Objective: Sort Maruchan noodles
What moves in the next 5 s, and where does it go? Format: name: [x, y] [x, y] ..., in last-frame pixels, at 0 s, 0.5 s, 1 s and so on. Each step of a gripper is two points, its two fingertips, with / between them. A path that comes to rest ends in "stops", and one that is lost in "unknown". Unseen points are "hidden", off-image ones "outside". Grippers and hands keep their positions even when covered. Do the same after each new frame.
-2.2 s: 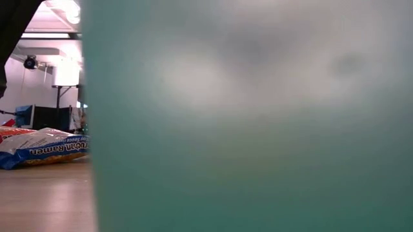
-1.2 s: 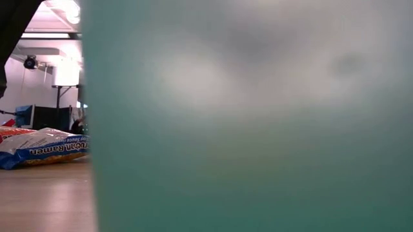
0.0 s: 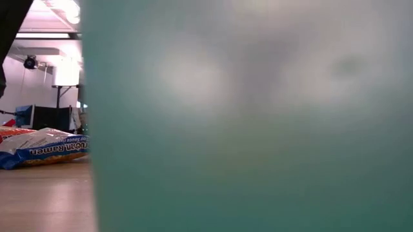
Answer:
left gripper: outside outside outside outside outside outside outside outside outside [106, 119]/[84, 122] [98, 133]/[79, 131]

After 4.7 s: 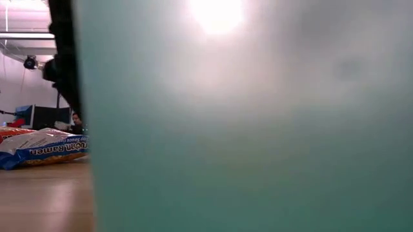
blue and white ramen packet: [43, 148] [43, 148] [42, 147] [52, 147] [79, 148] [79, 148] [80, 150] [94, 150] [95, 151] [92, 152] [106, 155]
left gripper: [106, 119]/[84, 122] [92, 141]/[75, 136] [86, 152]/[74, 143] [96, 131]/[82, 125] [113, 81]/[94, 84] [72, 116]/[67, 113] [90, 143]/[77, 134] [100, 140]/[84, 131] [105, 113]/[90, 109] [85, 122]/[72, 120] [89, 139]/[74, 135]

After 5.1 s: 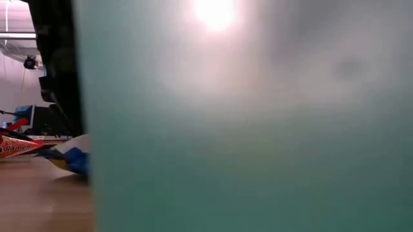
blue and white ramen packet: [110, 156] [113, 156] [117, 156] [123, 157] [135, 157] [162, 158] [179, 158] [178, 158] [177, 159] [179, 159] [182, 160]
teal plastic bin: [252, 116] [252, 116] [253, 116] [255, 116] [268, 116] [301, 116] [322, 116] [324, 116] [328, 116] [334, 115] [345, 114]
left gripper: [92, 142]/[76, 137] [94, 129]/[81, 128] [118, 125]/[93, 127] [127, 124]/[98, 132] [141, 119]/[112, 129] [170, 117]/[141, 128] [183, 121]/[157, 130] [177, 126]/[154, 132] [180, 122]/[153, 129] [181, 119]/[155, 128] [177, 118]/[154, 129]
right gripper: outside outside outside outside outside outside [239, 119]/[226, 116] [240, 113]/[228, 111] [229, 101]/[219, 99] [208, 92]/[198, 90] [206, 131]/[189, 127]

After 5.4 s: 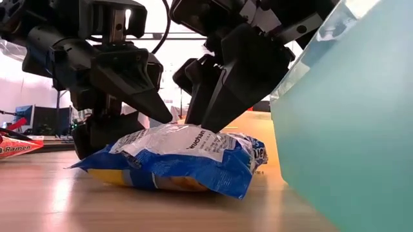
blue and white ramen packet: [176, 159] [170, 157] [176, 157] [179, 156] [178, 155] [177, 154] [176, 140] [177, 100] [177, 55] [187, 22] [188, 8]
left gripper: [170, 121]/[148, 132] [152, 134]/[132, 140] [162, 132]/[142, 140] [165, 130]/[146, 139] [158, 129]/[143, 138] [152, 129]/[140, 137] [161, 107]/[147, 115] [161, 66]/[147, 80] [155, 25]/[143, 45] [160, 0]/[150, 16] [165, 0]/[155, 0]
right gripper: [205, 133]/[190, 129] [200, 136]/[185, 131] [198, 136]/[184, 131] [201, 124]/[188, 120] [208, 97]/[200, 93] [218, 73]/[214, 71] [237, 75]/[224, 81] [246, 54]/[233, 57] [261, 37]/[253, 31] [263, 57]/[260, 42] [259, 15]/[257, 41]

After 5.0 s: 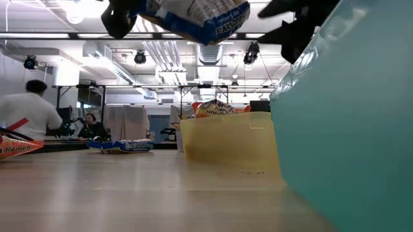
blue and white ramen packet: [188, 8] [198, 3] [206, 0] [210, 0] [213, 1] [222, 11] [245, 25] [262, 36] [285, 36] [285, 15] [281, 0]
left gripper: [165, 0]/[155, 0] [177, 0]/[167, 0] [185, 0]/[175, 0] [186, 0]/[177, 0] [188, 0]/[179, 0] [193, 0]/[180, 0] [202, 0]/[183, 0] [211, 3]/[201, 19] [213, 4]/[207, 25] [222, 3]/[214, 26] [228, 1]/[219, 26]
right gripper: [259, 15]/[257, 41] [238, 6]/[242, 15] [225, 0]/[231, 0] [224, 0]/[230, 1] [227, 0]/[234, 2] [241, 2]/[244, 8] [278, 11]/[274, 19] [283, 15]/[281, 38] [297, 6]/[299, 32] outside outside

